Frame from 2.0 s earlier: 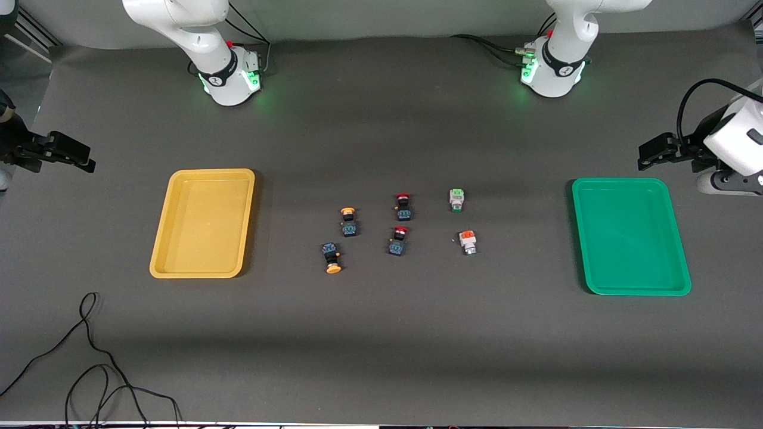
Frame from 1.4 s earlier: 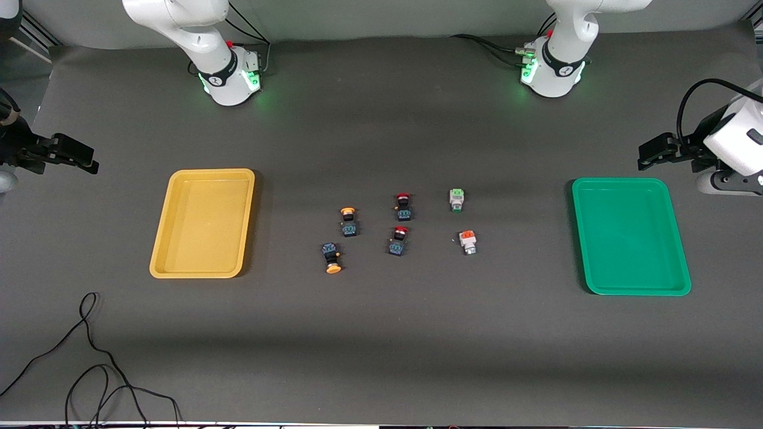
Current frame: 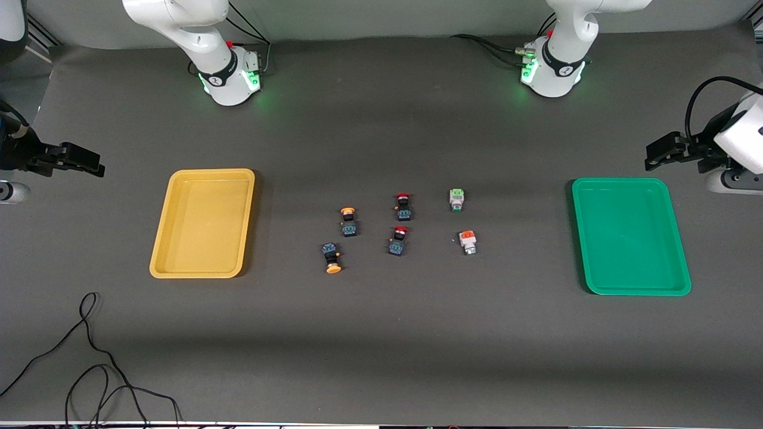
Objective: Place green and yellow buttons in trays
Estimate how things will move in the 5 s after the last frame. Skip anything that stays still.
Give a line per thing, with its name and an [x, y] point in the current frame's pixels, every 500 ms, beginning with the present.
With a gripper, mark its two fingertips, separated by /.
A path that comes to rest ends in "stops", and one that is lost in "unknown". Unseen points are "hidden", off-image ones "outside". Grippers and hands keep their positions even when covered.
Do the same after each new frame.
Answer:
robot's left gripper: [649, 166]/[698, 168] [650, 166]/[700, 168] [650, 166]/[700, 168] [649, 166]/[700, 168] [648, 166]/[699, 169] [648, 167]/[699, 170] [648, 167]/[700, 170] [629, 167]/[680, 171] [564, 167]/[611, 168] [463, 144]/[504, 147] [442, 153]/[479, 156]
robot's right gripper: [54, 173]/[102, 173] [58, 169]/[105, 168] [80, 169]/[125, 166] [121, 171]/[166, 169] [167, 183]/[210, 184] [204, 197]/[246, 200] [249, 219]/[288, 221] [299, 239]/[333, 238] [317, 250]/[349, 247] [317, 260]/[342, 258] [315, 263]/[330, 262]

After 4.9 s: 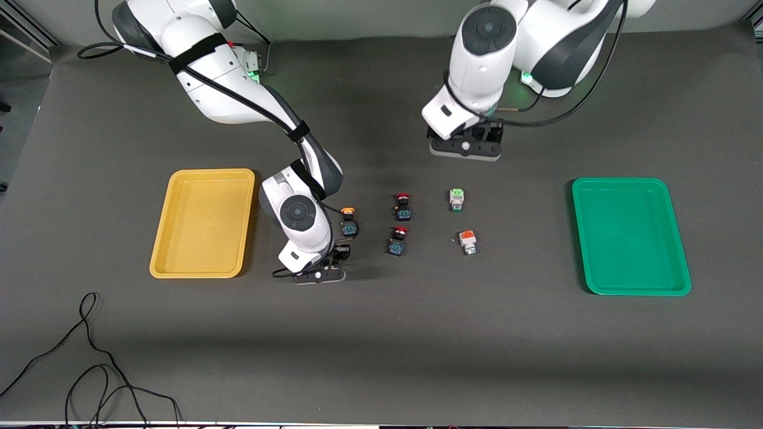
black button with yellow cap: hidden [270, 250] [169, 227] [187, 234] [220, 228] [227, 229] stops
white button with green back: [457, 199] [457, 199] [457, 199] hidden hidden hidden [562, 217] [593, 228] [605, 233] stops
robot's left gripper: [441, 144]/[480, 147] [442, 169]/[474, 172] [440, 186]/[468, 188] [443, 194]/[464, 195] [448, 205]/[462, 205] [466, 206]/[482, 203] [558, 215]/[576, 211] [626, 225]/[643, 224] [592, 234]/[606, 234] [600, 236]/[631, 236] [582, 234]/[621, 236]
robot's right gripper: [321, 263]/[336, 261] [257, 244]/[275, 244] [160, 225]/[179, 223] [188, 236]/[203, 234] [215, 231]/[228, 231] [212, 231]/[237, 230] [211, 219]/[243, 221] [289, 210]/[323, 213] [327, 225]/[360, 227] [334, 232]/[364, 230] [336, 229]/[364, 227]

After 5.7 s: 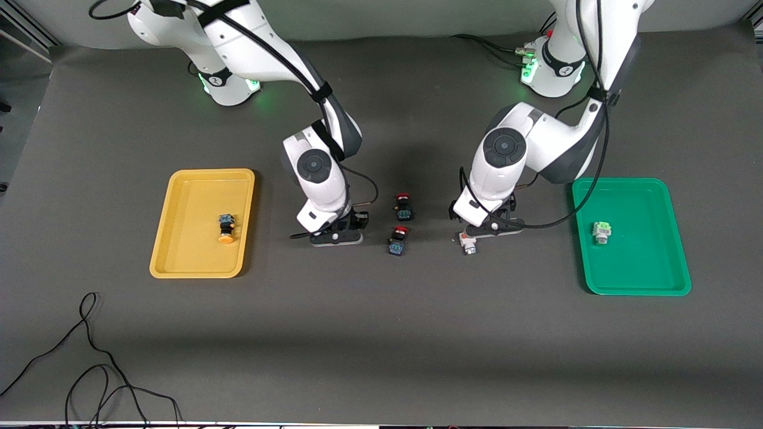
black button with yellow cap: hidden [291, 213] [205, 210] [175, 220] [184, 229] [196, 235] stops
white button with orange back: [467, 242] [467, 242] hidden hidden [552, 226] [648, 227] [648, 233] [643, 234] stops
robot's left gripper: [462, 219]/[496, 215] [451, 233]/[482, 229] [458, 238]/[471, 236] [462, 243]/[476, 239] [546, 218]/[562, 215] [663, 214]/[678, 214] [637, 226]/[651, 228] [657, 223]/[694, 226] [702, 189]/[749, 192] [658, 163]/[707, 167] [634, 157]/[684, 161]
robot's right gripper: [342, 233]/[355, 232] [282, 220]/[297, 221] [190, 217]/[206, 215] [167, 232]/[182, 229] [175, 237]/[189, 235] [192, 242]/[205, 239] [189, 244]/[207, 241] [171, 246]/[201, 239] [123, 227]/[158, 223] [27, 190]/[74, 190] [34, 192]/[82, 194]

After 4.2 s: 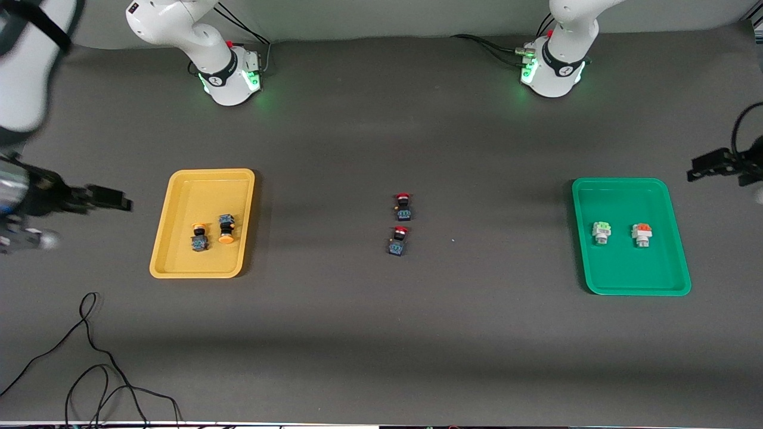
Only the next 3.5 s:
robot's left gripper: [690, 176]/[738, 181] [648, 160]/[698, 164] [639, 149]/[690, 153] [646, 146]/[697, 149] [649, 147]/[702, 149] [646, 153]/[700, 157] stops
robot's right gripper: [89, 209]/[129, 206] [22, 189]/[70, 190] [41, 192]/[88, 194] [48, 193]/[94, 196] [41, 179]/[86, 181] [53, 158]/[96, 158] [53, 163]/[98, 163] [60, 170]/[105, 170]

